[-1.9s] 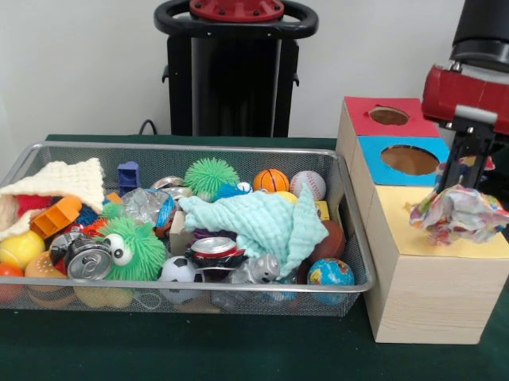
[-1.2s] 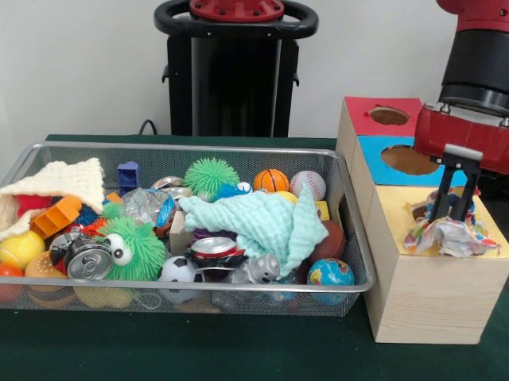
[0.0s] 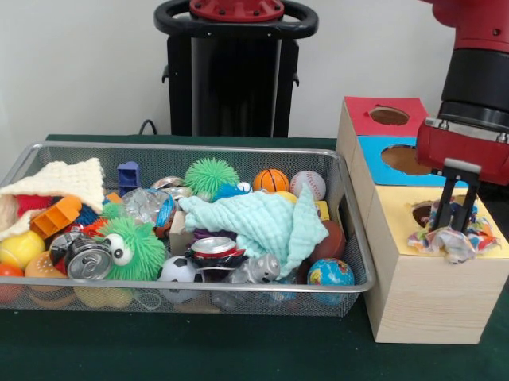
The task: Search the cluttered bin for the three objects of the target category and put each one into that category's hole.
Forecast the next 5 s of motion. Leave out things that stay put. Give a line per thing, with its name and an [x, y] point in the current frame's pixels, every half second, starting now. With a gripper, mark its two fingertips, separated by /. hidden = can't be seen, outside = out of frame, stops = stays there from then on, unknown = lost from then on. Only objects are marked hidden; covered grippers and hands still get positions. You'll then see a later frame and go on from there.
crumpled colorful patterned paper: [453, 233] [441, 209] [436, 208] [439, 214] [443, 217] [445, 215] [444, 212] [444, 206] [444, 204] [439, 205] [433, 205]
gripper: [439, 232]/[439, 232] [424, 200]/[424, 200] [404, 202]/[404, 202] [407, 217]/[407, 217] [419, 227]/[419, 227] [440, 232]/[406, 220] [440, 229]/[406, 217] [421, 215]/[421, 215] [420, 213]/[420, 213] [435, 217]/[402, 205] [441, 189]/[407, 176]

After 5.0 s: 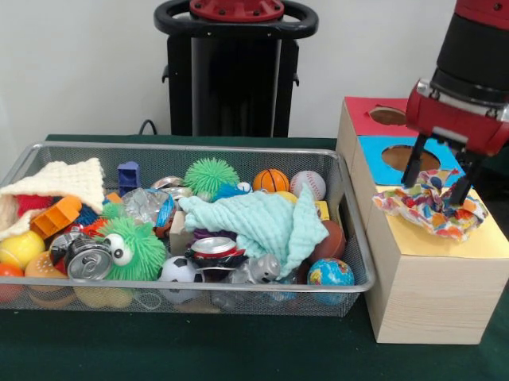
crumpled colorful patterned paper: [433, 205] [433, 205] [433, 205] [433, 205] [433, 206] [429, 214] [429, 214] [436, 203] [440, 204] hidden hidden
gripper: [439, 200]/[405, 187] [450, 153]/[414, 139] [454, 151]/[429, 143] [447, 170]/[447, 170] [424, 195]/[424, 195] [403, 228]/[403, 228] [409, 236]/[409, 236] [418, 217]/[418, 217] [428, 204]/[428, 204] [426, 251]/[426, 251] [417, 266]/[417, 266]

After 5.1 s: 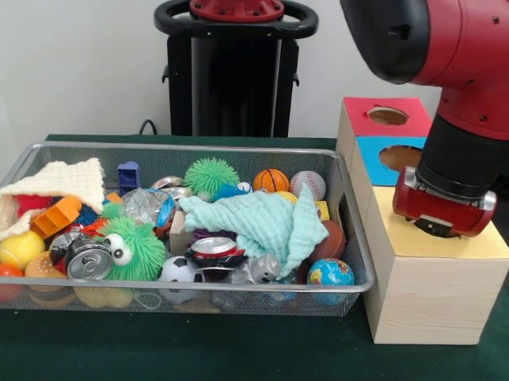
crumpled colorful patterned paper: hidden [437, 224] [441, 214] stops
gripper: [410, 266]/[410, 266] [415, 258]/[415, 258] [425, 228]/[425, 228] [429, 198]/[429, 198] [429, 179]/[429, 179] [414, 192]/[414, 192] [403, 221]/[403, 221] [398, 226]/[398, 226] [397, 225]/[397, 225] [398, 224]/[398, 224] [403, 215]/[403, 215]

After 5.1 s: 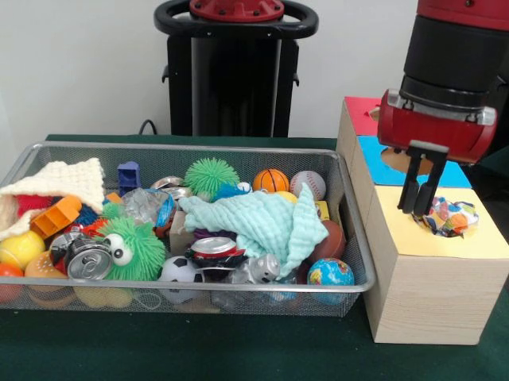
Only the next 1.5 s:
gripper: [404, 213]/[404, 213] [411, 200]/[411, 200] [411, 201]/[411, 201] [407, 209]/[407, 209]

